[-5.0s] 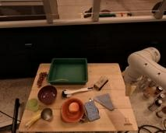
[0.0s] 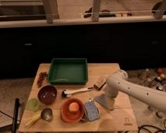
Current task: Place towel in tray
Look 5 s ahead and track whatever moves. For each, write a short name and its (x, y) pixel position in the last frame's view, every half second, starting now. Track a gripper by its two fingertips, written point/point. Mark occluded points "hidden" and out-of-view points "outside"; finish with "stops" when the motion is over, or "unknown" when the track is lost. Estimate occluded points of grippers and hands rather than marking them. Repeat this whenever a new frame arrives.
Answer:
grey triangular folded towel: (105, 101) (105, 101) (105, 101) (105, 102) (106, 105) stops
robot's right gripper: (109, 108)/(104, 92) (109, 108)/(104, 92) (109, 108)/(103, 92) (107, 105)/(104, 94) (106, 102)/(104, 96) (105, 95)/(104, 92) (105, 98)/(102, 89) (107, 103)/(102, 87) (107, 105)/(102, 89) (107, 108)/(102, 92) (106, 105)/(104, 97)

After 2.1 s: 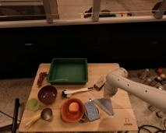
grey triangular folded towel: (106, 105) (106, 105) (106, 105) (106, 105) (106, 105) (105, 105) (105, 104) (104, 101) (104, 100) (104, 98) (103, 93)
robot's right gripper: (105, 100)/(104, 96) (104, 94)/(103, 91) (106, 99)/(102, 88) (107, 103)/(102, 87) (107, 105)/(102, 89) (107, 108)/(103, 93) (106, 104)/(104, 98) (106, 101)/(105, 100) (106, 101)/(105, 100) (108, 97)/(107, 96) (108, 94)/(107, 92)

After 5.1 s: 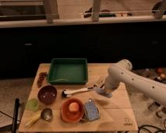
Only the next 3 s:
grey triangular folded towel: (103, 92) (99, 89) (95, 87) (90, 84) (86, 81) (82, 78) (79, 76)
robot's right gripper: (106, 93)/(105, 91) (101, 88)/(100, 87) (95, 84)/(95, 83) (91, 81)/(90, 80) (87, 77)/(87, 77) (84, 76)/(83, 75) (81, 76)/(81, 75)

